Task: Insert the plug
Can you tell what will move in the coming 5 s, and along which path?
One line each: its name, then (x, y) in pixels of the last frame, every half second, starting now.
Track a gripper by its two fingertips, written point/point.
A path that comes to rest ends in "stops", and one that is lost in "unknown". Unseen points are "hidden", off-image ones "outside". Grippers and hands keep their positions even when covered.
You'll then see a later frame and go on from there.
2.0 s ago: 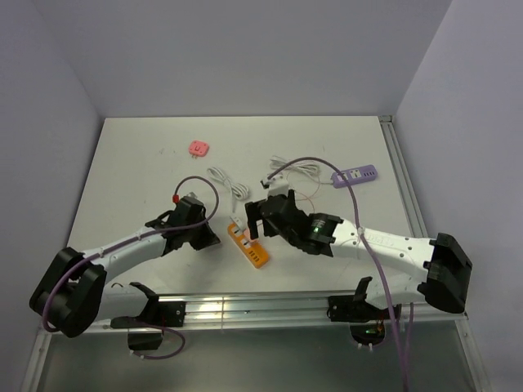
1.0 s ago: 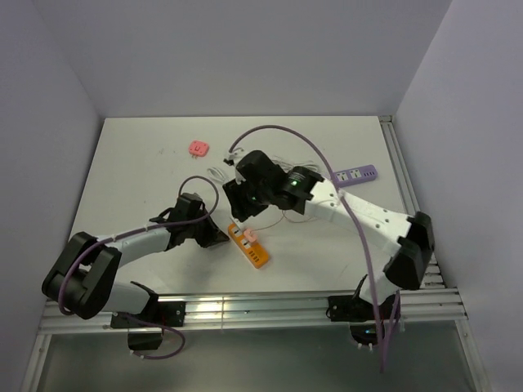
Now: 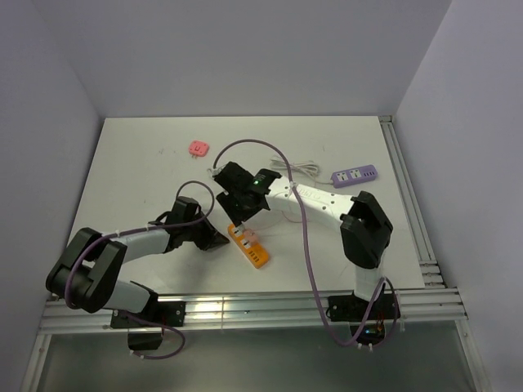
robot's right gripper: (236, 223)/(246, 215) (234, 221)/(243, 214) (236, 220)/(240, 217) (238, 221)/(241, 218) (236, 220)/(240, 218) (232, 221)/(236, 219) (235, 218)/(239, 217) (238, 218)/(242, 216) (240, 218)/(244, 217) (247, 228)/(261, 222) (244, 213)/(260, 205)

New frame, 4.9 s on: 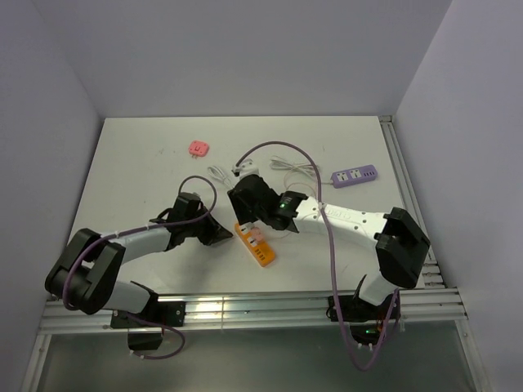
orange power strip with chargers: (255, 243) (255, 243) (255, 243) (263, 245) (285, 248) (311, 244) hidden (328, 238) stops
white bundled cord of orange strip: (228, 183) (228, 183) (228, 183) (230, 186) (237, 194) (249, 202) (259, 207) stops
robot's left gripper: (231, 234)/(231, 234) (203, 216)/(203, 216) (176, 195)/(177, 195) (156, 190)/(156, 190) (160, 188)/(160, 188) (185, 175)/(189, 171) (177, 154)/(194, 138) (178, 139)/(200, 131) (183, 148)/(206, 147) (186, 151)/(208, 152) (189, 149)/(205, 150)
robot's right gripper: (239, 212)/(255, 204) (239, 228)/(249, 222) (215, 237)/(227, 229) (220, 226)/(229, 221) (243, 230)/(251, 225) (280, 232)/(290, 230) (284, 235)/(298, 232) (252, 227)/(268, 217) (260, 225)/(276, 217) (267, 226)/(282, 218) (268, 225)/(283, 217)

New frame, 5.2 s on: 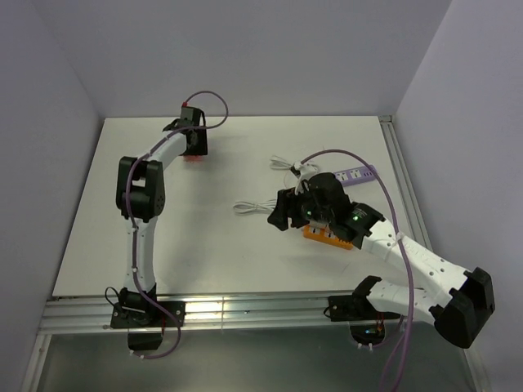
pink square plug: (194, 153) (237, 132) (259, 173) (271, 189) (276, 193) (288, 183) (322, 165) (358, 155) (362, 160) (361, 167) (359, 164)
robot's left gripper: (185, 154)/(201, 153) (219, 135)/(239, 137) (248, 174)/(265, 184) (260, 186)/(276, 201) (267, 191)/(282, 206) (237, 165)/(266, 172) (244, 115)/(267, 112) (275, 134)/(294, 139) (281, 151)/(296, 155) (284, 157)/(297, 160) (285, 165)/(292, 167)
robot's right gripper: (268, 219)/(284, 213) (281, 191)/(296, 191) (274, 185)/(284, 188) (274, 185)/(281, 187) (276, 194)/(279, 195) (286, 183)/(289, 185) (334, 159)/(337, 162) (364, 155)/(366, 159) (368, 157)/(370, 161) (366, 164)/(368, 167) (364, 158)/(367, 161)

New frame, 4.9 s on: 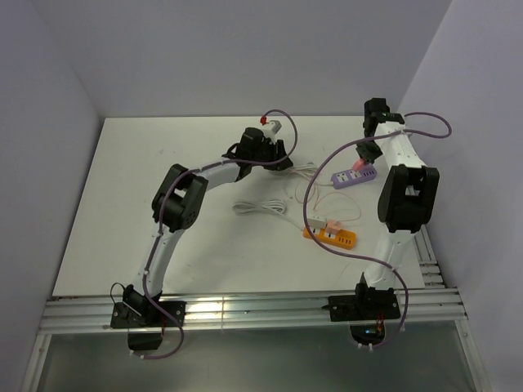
pink square plug: (360, 164) (358, 165) (358, 166) (358, 165) (357, 164) (356, 162) (354, 159) (352, 157) (348, 155) stops
purple power strip: (354, 176) (354, 175) (355, 175) (355, 175) (355, 174) (354, 173) (352, 171) (350, 168) (347, 165) stops
robot's left gripper: (285, 163)/(293, 165) (287, 174)/(291, 175) stops
robot's right gripper: (364, 161)/(367, 164) (362, 159)/(364, 162) (363, 161)/(365, 164) (362, 161)/(365, 164) (361, 159)/(363, 162) (360, 158)/(362, 161) (357, 155)/(360, 158) (354, 152)/(357, 154) (350, 150)/(353, 152) stops

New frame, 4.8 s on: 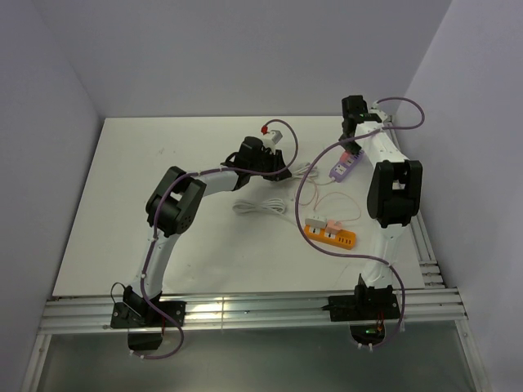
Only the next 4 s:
robot's left gripper: (288, 174)/(291, 175) (288, 174)/(291, 175) (288, 174)/(291, 175) (288, 174)/(291, 175) (288, 174)/(291, 175) (287, 174)/(292, 176) (287, 174)/(293, 176) (284, 171)/(300, 175) (273, 157)/(290, 158)
robot's right gripper: (349, 150)/(352, 153) (350, 149)/(353, 152) (349, 149)/(352, 151) (349, 152)/(352, 154) (350, 151)/(353, 153) (349, 151)/(353, 153) (344, 148)/(354, 155) (339, 142)/(358, 155) (333, 138)/(355, 152)

